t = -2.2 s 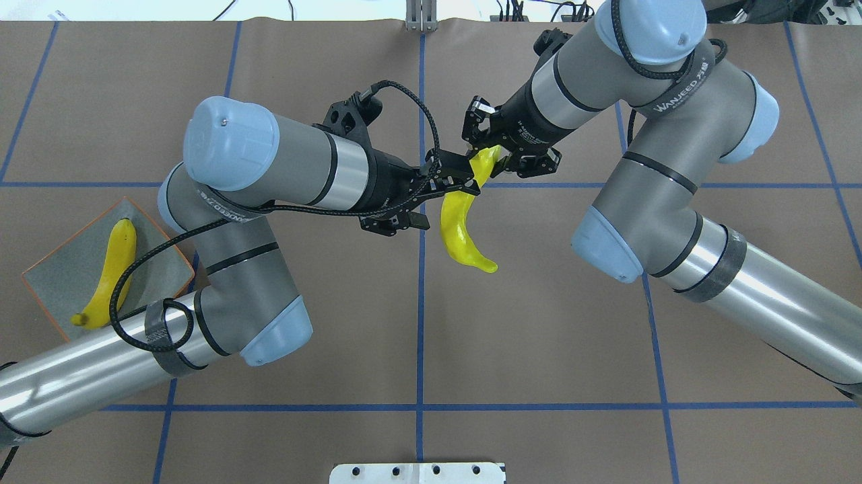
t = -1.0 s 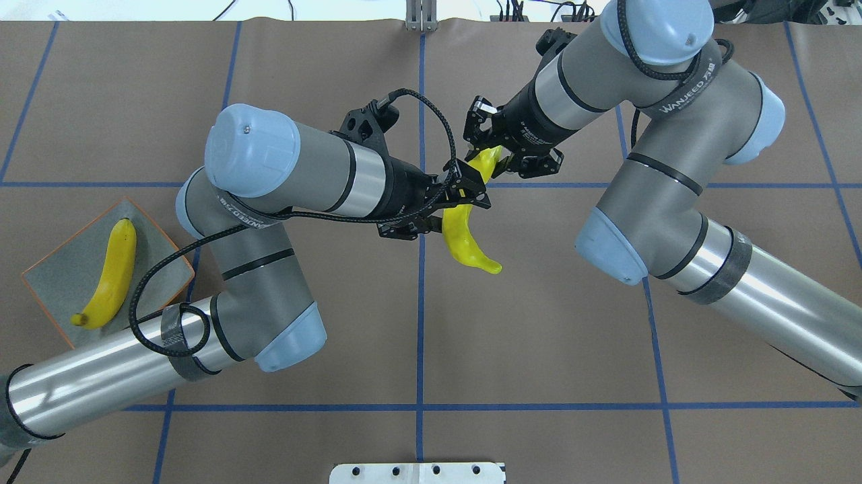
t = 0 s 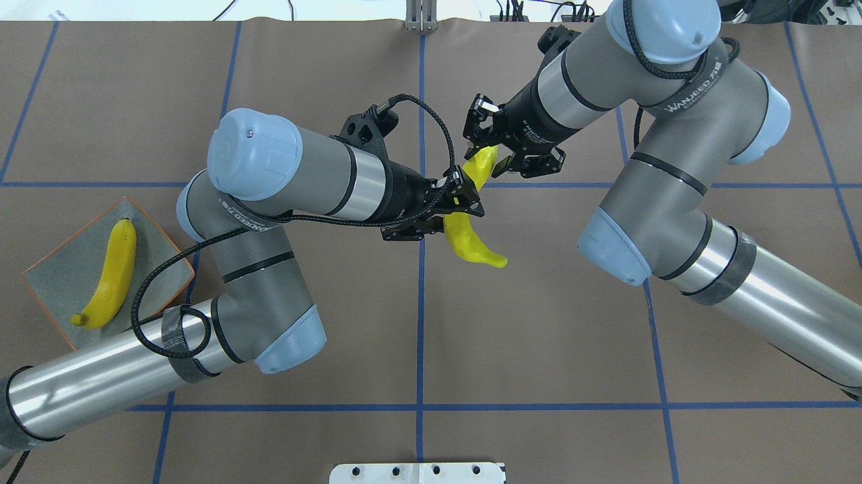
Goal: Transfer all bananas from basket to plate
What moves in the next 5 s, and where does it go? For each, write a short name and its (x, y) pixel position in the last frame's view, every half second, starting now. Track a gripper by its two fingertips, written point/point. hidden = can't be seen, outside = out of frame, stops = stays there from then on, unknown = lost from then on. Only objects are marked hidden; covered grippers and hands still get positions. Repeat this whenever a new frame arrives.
curved greenish-yellow banana: (469, 210) (469, 214) (453, 213) (336, 216) (231, 221) (182, 234) (143, 248) (131, 261) (128, 264) stops
robot's left gripper: (456, 225)/(481, 210) (455, 224)/(478, 210) (438, 223)/(460, 209) (337, 235)/(356, 219) (218, 243)/(231, 221) (174, 258)/(184, 238) (141, 270)/(150, 252) (121, 276)/(129, 257) (75, 266)/(90, 226) (25, 199)/(44, 155) (14, 154)/(51, 123)
robot's right gripper: (470, 156)/(495, 172) (461, 140)/(511, 173) (506, 111)/(554, 148) (554, 100)/(600, 137) (560, 99)/(606, 135) (561, 101)/(607, 135) (562, 103)/(608, 137) (562, 104)/(608, 137) (561, 104)/(607, 137) (585, 108)/(632, 136) (715, 133)/(767, 142)

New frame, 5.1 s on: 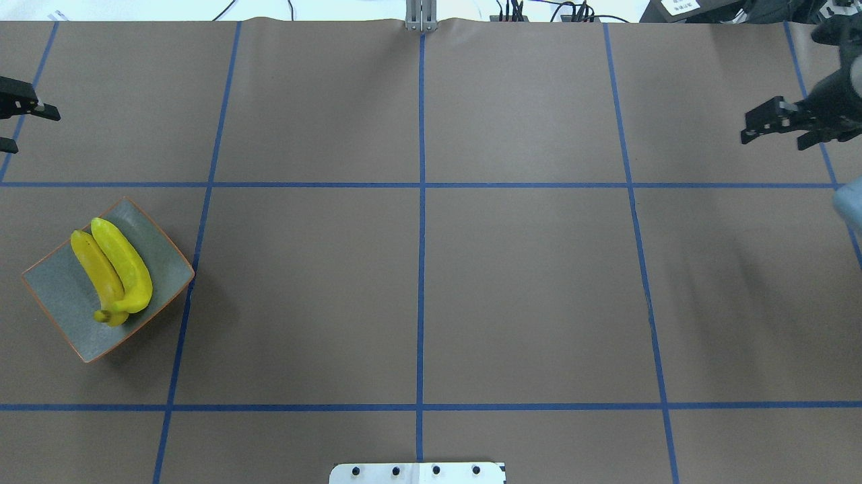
robot's left gripper: (17, 148)/(56, 118) (34, 133)/(75, 105) (46, 129)/(87, 101) (57, 125)/(99, 97) (73, 129)/(114, 104) (79, 128)/(121, 104) (81, 128)/(123, 103) (81, 127)/(123, 103) (82, 127)/(124, 102) (82, 128)/(123, 104) (107, 127)/(149, 103)
robot's right gripper: (740, 137)/(792, 143) outside outside outside outside outside outside outside outside outside outside

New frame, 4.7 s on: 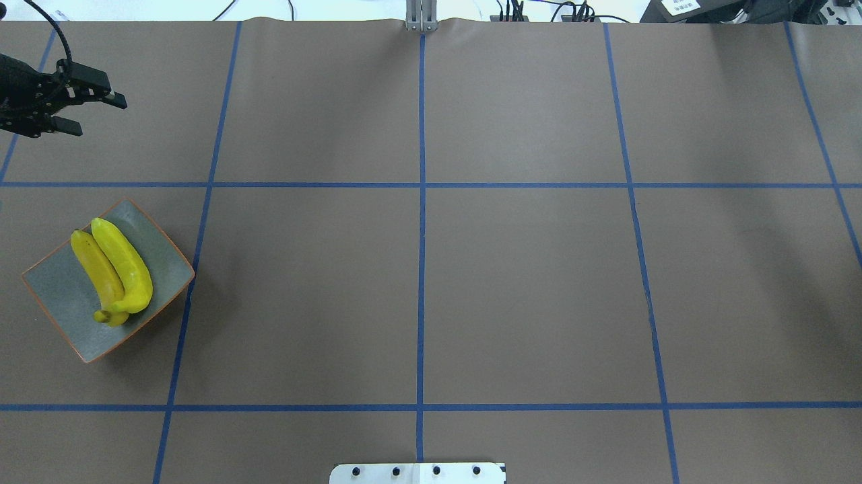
yellow banana: hidden hidden (690, 123) (577, 140) (491, 146) (444, 155) (421, 164) (420, 164) (419, 164) (420, 163) (424, 169)
robot's left gripper: (83, 129)/(125, 105) (131, 124)/(172, 100) (222, 114)/(261, 80) (301, 114)/(338, 67) (340, 135)/(377, 89) (365, 158)/(404, 113) (380, 174)/(420, 130) (393, 194)/(433, 153) (397, 203)/(438, 163) (404, 203)/(437, 170) (410, 200)/(431, 180)
robot's right gripper: outside outside (660, 80)/(683, 84) (557, 102)/(578, 109) (495, 100)/(515, 110) (444, 112)/(464, 123) (432, 116)/(452, 127) (429, 115)/(449, 127) (429, 115)/(449, 127) (428, 115)/(448, 127) (420, 110)/(447, 125)

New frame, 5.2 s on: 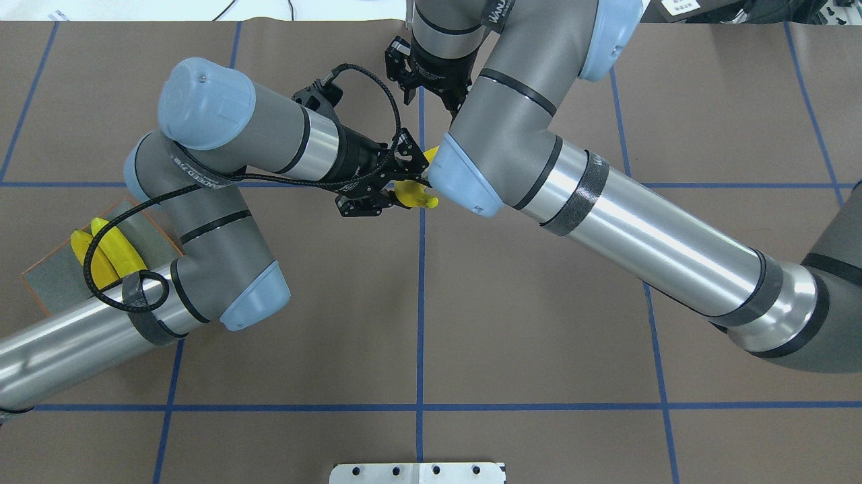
yellow banana: (427, 173) (402, 169) (374, 165) (290, 165) (140, 178) (98, 195) (67, 209) (53, 229) (36, 253) (31, 262) (56, 266)
robot's left gripper: (411, 201)/(430, 182) (407, 202)/(427, 184) (347, 197)/(364, 178) (210, 205)/(223, 182) (136, 215)/(145, 191) (91, 233)/(96, 208) (64, 243)/(60, 217) (65, 256)/(58, 231) (51, 281)/(44, 255) (45, 289)/(37, 263) (51, 296)/(44, 267)
robot's right gripper: (414, 104)/(453, 127) (423, 82)/(474, 114) (484, 52)/(534, 86) (499, 54)/(547, 88) (508, 63)/(556, 95) (510, 66)/(557, 98) (511, 66)/(559, 98) (513, 65)/(560, 97) (514, 65)/(561, 97) (518, 68)/(565, 100) (520, 70)/(567, 102)

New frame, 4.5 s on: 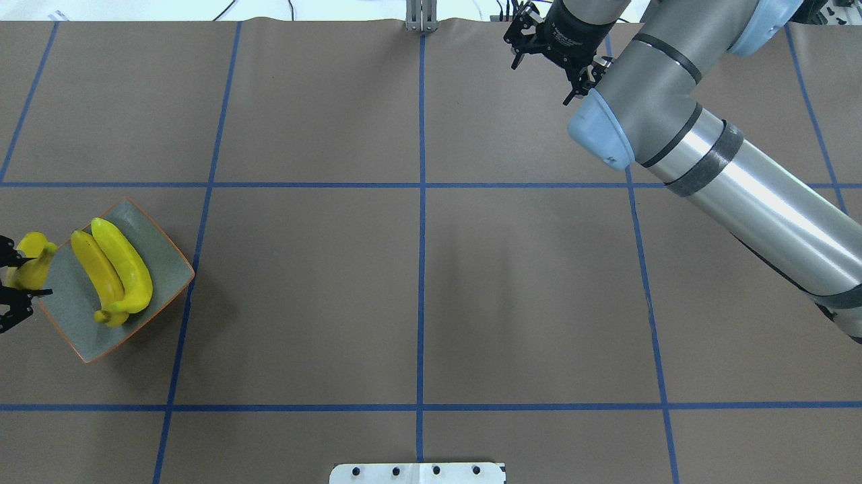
yellow banana: (31, 262) (58, 266) (82, 270) stops
robot's left gripper: (45, 290)/(38, 263) (51, 296)/(44, 267) (50, 312)/(36, 254) (74, 295)/(65, 236) (94, 233)/(125, 180) (70, 193)/(131, 171) (69, 187)/(133, 180) (83, 178)/(146, 171) (94, 169)/(157, 162) (100, 165)/(163, 157) (100, 165)/(163, 157)
robot's right gripper: (518, 68)/(565, 100) (520, 70)/(567, 102) (520, 70)/(567, 102) (555, 71)/(604, 98) (634, 86)/(688, 102) (738, 97)/(796, 102) outside outside outside outside outside

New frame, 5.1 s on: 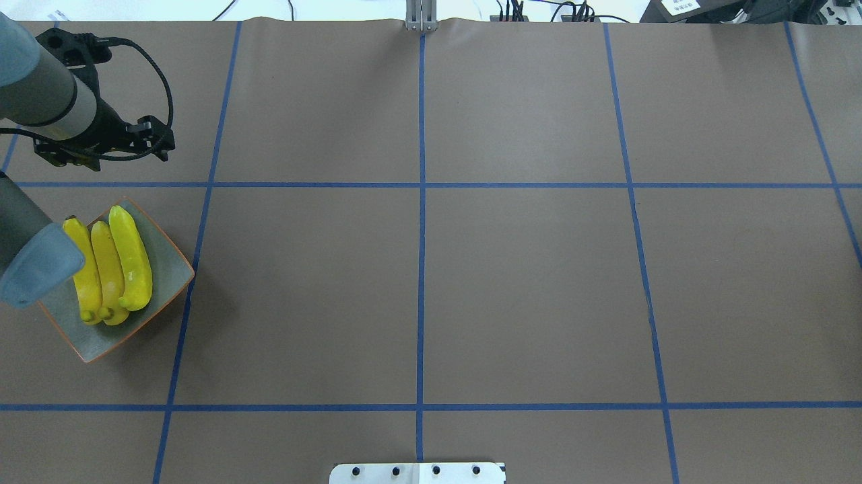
robot's left gripper: (101, 165)/(163, 157) (102, 164)/(164, 155) (103, 162)/(166, 154) (104, 162)/(167, 153) (105, 161)/(168, 153) (106, 160)/(169, 152) (106, 161)/(168, 153) (106, 161)/(168, 153) (107, 161)/(169, 152) (149, 143)/(208, 134) (221, 131)/(274, 116)
robot's right gripper: outside outside outside outside outside outside outside outside outside (853, 70)/outside (653, 84)/(675, 86)

